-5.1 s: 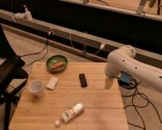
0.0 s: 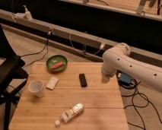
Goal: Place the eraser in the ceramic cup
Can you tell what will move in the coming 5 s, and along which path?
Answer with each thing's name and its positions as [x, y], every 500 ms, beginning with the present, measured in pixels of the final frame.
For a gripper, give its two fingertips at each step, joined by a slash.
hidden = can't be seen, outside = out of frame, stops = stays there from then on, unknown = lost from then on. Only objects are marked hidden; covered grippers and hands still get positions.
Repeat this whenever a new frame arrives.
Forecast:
white robot gripper with yellowish fingers: [104, 83]/[106, 82] [102, 82]/[104, 81] [99, 82]/[101, 80] [97, 81]/[99, 79] [94, 81]/[96, 79] [92, 80]/[94, 78] [89, 79]/[91, 77] [86, 79]/[89, 76] [84, 78]/[86, 76] [81, 77]/[84, 75] [79, 77]/[82, 74]

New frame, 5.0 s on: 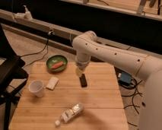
white robot gripper with yellowish fingers: [79, 77]/[82, 74] [79, 78]/[82, 75] [79, 78]/[82, 75] [80, 79]/[82, 76] [80, 80]/[83, 76] [80, 80]/[83, 77] [80, 81]/[83, 78] [80, 82]/[84, 78] [80, 82]/[84, 79] [81, 83]/[84, 79] [81, 84]/[85, 80]

